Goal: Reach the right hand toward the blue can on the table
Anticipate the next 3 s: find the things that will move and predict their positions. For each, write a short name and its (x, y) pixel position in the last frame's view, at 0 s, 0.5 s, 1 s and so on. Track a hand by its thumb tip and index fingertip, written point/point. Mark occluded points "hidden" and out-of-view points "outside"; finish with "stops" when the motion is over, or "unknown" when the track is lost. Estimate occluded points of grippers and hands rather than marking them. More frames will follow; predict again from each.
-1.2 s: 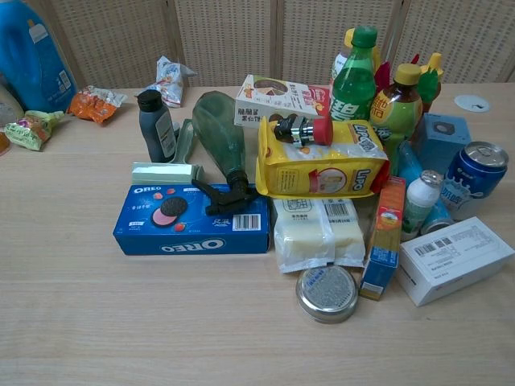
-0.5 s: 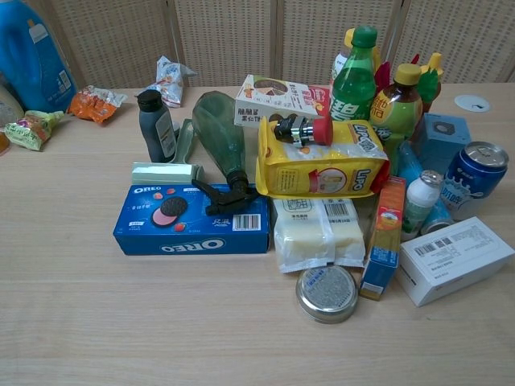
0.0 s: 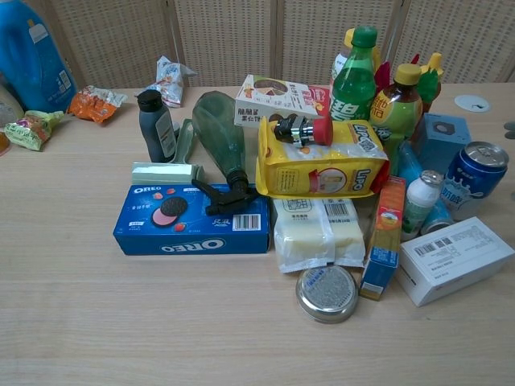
blue drink can: (473, 180) (473, 180) (473, 180) (473, 180) (475, 179) (488, 162) (500, 138)
right robot hand: (513, 185)/(505, 126) (488, 190)/(488, 130) (469, 195)/(469, 138) (451, 191)/(455, 138) (451, 184)/(459, 139) (469, 158)/(475, 128) (490, 129)/(497, 97)

